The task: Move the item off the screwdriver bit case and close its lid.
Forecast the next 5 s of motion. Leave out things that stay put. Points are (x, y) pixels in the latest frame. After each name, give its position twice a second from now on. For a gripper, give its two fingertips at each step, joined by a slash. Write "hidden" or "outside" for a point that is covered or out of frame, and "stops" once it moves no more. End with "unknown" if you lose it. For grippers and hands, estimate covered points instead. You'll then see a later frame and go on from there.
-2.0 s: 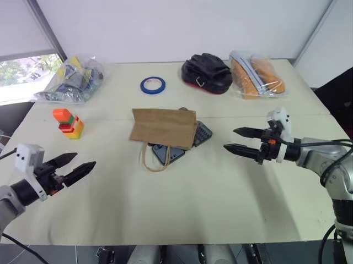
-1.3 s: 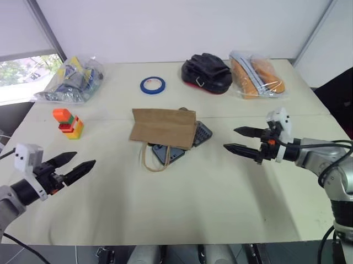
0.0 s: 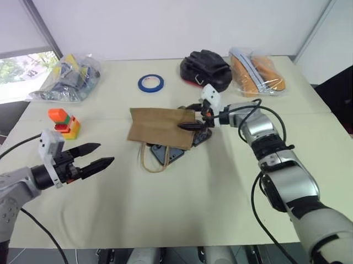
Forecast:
brown paper bag: (162, 130) (161, 129) (208, 68) (269, 97) (275, 106) (278, 107) stops
screwdriver bit case: (175, 135) (175, 135) (177, 135) (173, 135) (173, 135) (174, 135) (175, 135) (176, 135) (174, 140) (171, 158) (169, 166)
left gripper: (101, 144)/(115, 158) (98, 146)/(113, 160) (119, 134)/(132, 150) (140, 128)/(150, 147) (137, 129)/(148, 148) (137, 125)/(148, 141) (137, 120)/(148, 135) (141, 120)/(153, 133) (146, 129)/(148, 130) (148, 136)/(149, 139) (153, 137)/(152, 145)
right gripper: (184, 108)/(177, 125) (181, 120)/(178, 122) (229, 75)/(228, 77) (285, 104)/(285, 107) (294, 106)/(277, 114) (257, 112)/(242, 123) (221, 117)/(207, 133) (200, 124)/(185, 141) (209, 123)/(192, 138) (212, 127)/(195, 143) (215, 128)/(198, 143)

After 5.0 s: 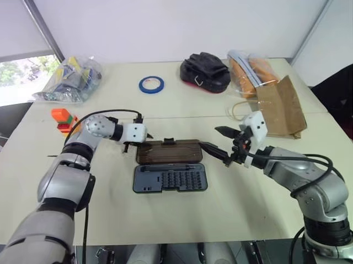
brown paper bag: (279, 108) (278, 108) (276, 108) (276, 109) (274, 110) (271, 111) (268, 112) (270, 109) (275, 111) stops
screwdriver bit case: (169, 166) (169, 166) (168, 166) (168, 166) (168, 167) (166, 166) (162, 166) (161, 164) (159, 161) (161, 164) (163, 172)
left gripper: (153, 137)/(152, 145) (152, 125)/(156, 141) (145, 161)/(146, 165) (144, 187)/(143, 190) (146, 186)/(146, 188) (146, 183)/(146, 186) (145, 185)/(145, 187) (141, 139)/(141, 141) (121, 139)/(122, 140) (139, 139)/(139, 141) (145, 147)/(145, 150)
right gripper: (215, 128)/(198, 143) (213, 126)/(197, 140) (210, 119)/(195, 131) (199, 120)/(187, 132) (191, 134)/(185, 144) (186, 138)/(184, 142) (182, 133)/(181, 136) (186, 135)/(186, 138) (185, 133)/(185, 135) (186, 131)/(185, 142) (198, 109)/(197, 131)

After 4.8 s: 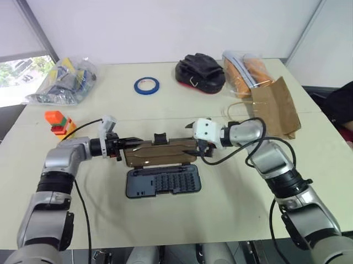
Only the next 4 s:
screwdriver bit case: (163, 168) (164, 177) (165, 179) (165, 180) (165, 180) (165, 183) (163, 186) (167, 181) (168, 178)
left gripper: (143, 140)/(142, 142) (148, 158)/(148, 161) (148, 145)/(148, 147) (159, 153)/(158, 155) (164, 164)/(163, 165) (161, 167)/(160, 169) (159, 170)/(157, 172) (172, 159)/(171, 160) (175, 145)/(174, 146)
right gripper: (185, 127)/(183, 152) (217, 81)/(218, 100) (185, 158)/(186, 174) (166, 193)/(168, 204) (160, 196)/(160, 201) (162, 197)/(162, 200) (163, 197)/(163, 201) (169, 193)/(170, 196) (180, 193)/(180, 195)

